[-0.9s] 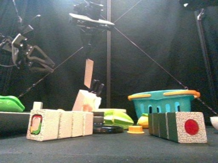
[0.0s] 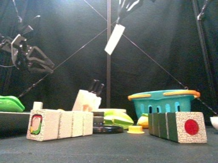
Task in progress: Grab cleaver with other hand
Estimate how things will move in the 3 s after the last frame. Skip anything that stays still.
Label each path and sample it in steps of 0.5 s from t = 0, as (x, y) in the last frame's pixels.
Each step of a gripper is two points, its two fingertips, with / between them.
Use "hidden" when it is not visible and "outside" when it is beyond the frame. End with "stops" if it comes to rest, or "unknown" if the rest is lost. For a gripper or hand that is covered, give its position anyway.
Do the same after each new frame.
toy cleaver with pale blade and black handle: (115, 37) (127, 47) (138, 56) (136, 52) (136, 53) (137, 54) (138, 54)
left gripper: (54, 65)/(53, 72) (54, 60)/(54, 68) (54, 55)/(56, 63) (67, 47)/(71, 55) (98, 54)/(100, 62) (120, 59)/(118, 65) (124, 59)/(122, 63)
right gripper: (118, 16)/(121, 17) (135, 26)/(137, 28) (151, 35)/(154, 38) (152, 31)/(154, 34) (151, 32)/(153, 35) stops

